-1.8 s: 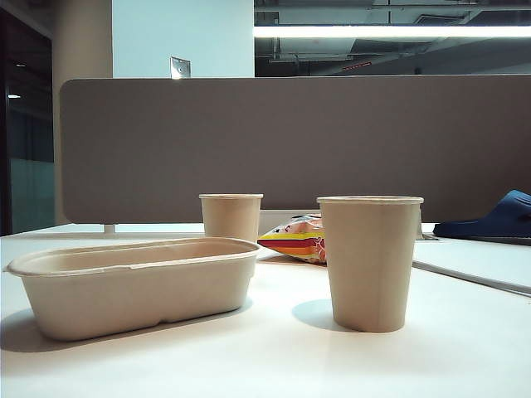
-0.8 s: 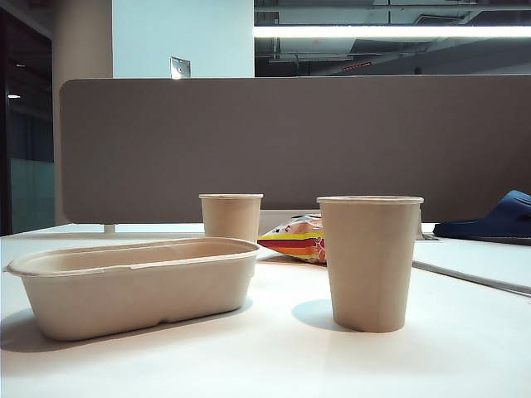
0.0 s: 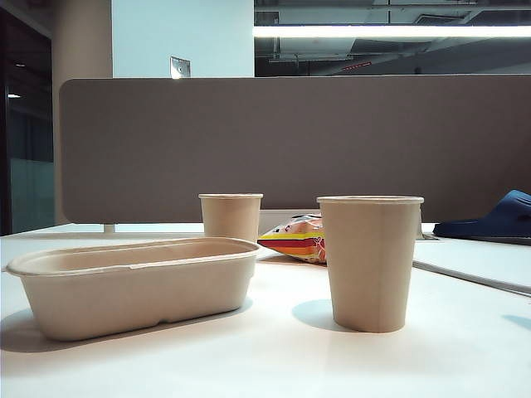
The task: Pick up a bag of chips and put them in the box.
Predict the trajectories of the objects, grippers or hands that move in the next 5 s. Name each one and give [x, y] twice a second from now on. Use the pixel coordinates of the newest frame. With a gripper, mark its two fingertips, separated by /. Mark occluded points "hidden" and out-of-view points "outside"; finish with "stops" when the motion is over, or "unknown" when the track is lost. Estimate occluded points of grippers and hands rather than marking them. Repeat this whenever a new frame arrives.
robot's left gripper: outside outside outside outside outside [219, 47]/[226, 41] [227, 83]/[233, 79] [230, 95]/[237, 91] [242, 71]/[254, 60] stops
robot's right gripper: outside outside outside outside [441, 65]/[443, 67] [413, 136]/[415, 137] [395, 179]/[397, 180] [375, 199]/[410, 228] [369, 208]/[406, 244] [365, 214]/[400, 252] [362, 212]/[398, 252]

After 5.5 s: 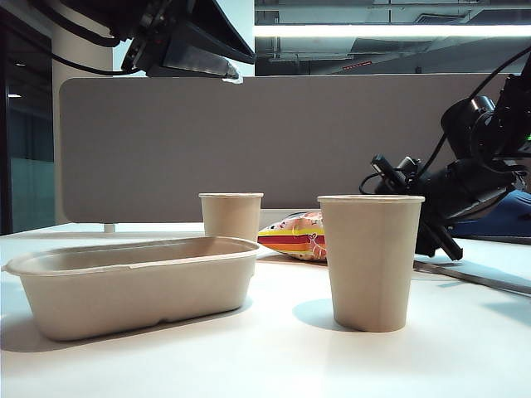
colorful bag of chips: [318, 236] [318, 227] [320, 216] [327, 167] [269, 105] [186, 84] [152, 117] [142, 151] [138, 172] [138, 179] [138, 167]
robot's left gripper: [242, 70]/[254, 58] [242, 70]/[254, 59] [239, 72]/[251, 61] [223, 32]/[235, 20] outside outside outside outside outside outside outside
robot's right gripper: [356, 229]/[375, 250] [356, 224]/[364, 234] [355, 210]/[359, 217] [364, 144]/[366, 151] [297, 94]/[296, 103] [224, 65]/[222, 76] [201, 95]/[201, 104] [177, 121]/[178, 130] [178, 143]/[179, 152] [179, 148]/[179, 157] [177, 121]/[177, 131]

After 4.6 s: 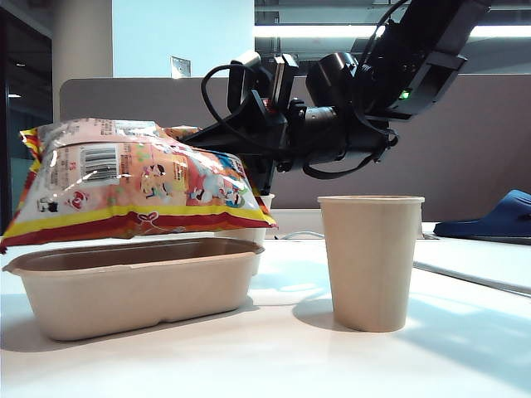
colorful bag of chips: [138, 181] [138, 164] [137, 162] [135, 182] [133, 202] [133, 207] [132, 210] [129, 213] [124, 215] [119, 217] [116, 220]
beige oblong paper box: [135, 286] [135, 286] [134, 286] [133, 286] [131, 286] [119, 285] [111, 285] [108, 286] [110, 287] stops
robot's right gripper: [177, 146]/[178, 155] [177, 116]/[177, 126] [180, 130]/[180, 141] [170, 141]/[172, 152] [169, 163]/[172, 174] [170, 167]/[173, 178] [170, 165]/[175, 183] [161, 172]/[167, 189] [162, 179]/[168, 195] [151, 180]/[162, 202] [152, 181]/[164, 206]

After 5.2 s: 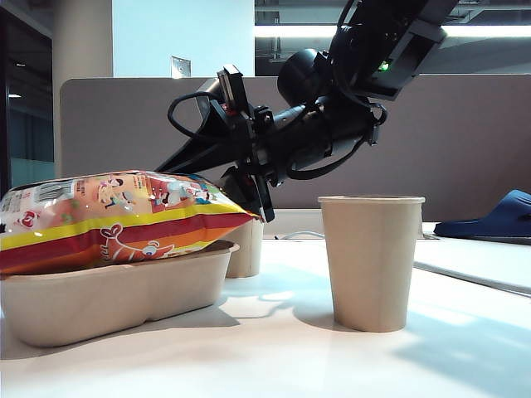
robot's left gripper: outside outside outside outside outside outside outside outside outside [7, 49]/[10, 41] [14, 97]/[18, 91]
robot's right gripper: [151, 179]/[165, 208] [155, 173]/[175, 214] [211, 130]/[232, 172] outside outside outside outside outside outside [472, 44]/[484, 56] [472, 112]/[485, 120]

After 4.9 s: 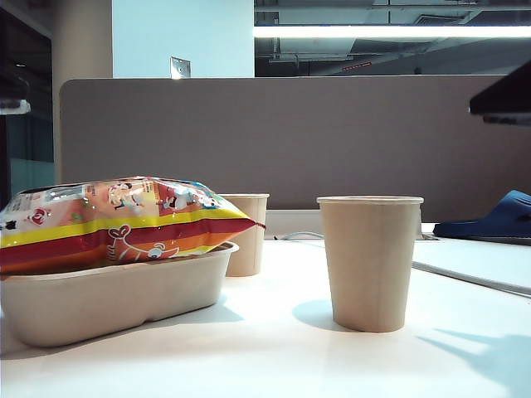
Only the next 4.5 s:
robot's left gripper: [14, 96]/[18, 90] [18, 126]/[22, 122] [28, 153]/[32, 149] [28, 153]/[32, 149] [27, 161]/[31, 158] [11, 164]/[16, 161] outside stops
robot's right gripper: [472, 105]/[485, 114] [474, 145]/[487, 152] [478, 174]/[491, 180] [485, 200]/[498, 205] [491, 220]/[504, 224] [491, 220]/[504, 224] outside outside outside unknown

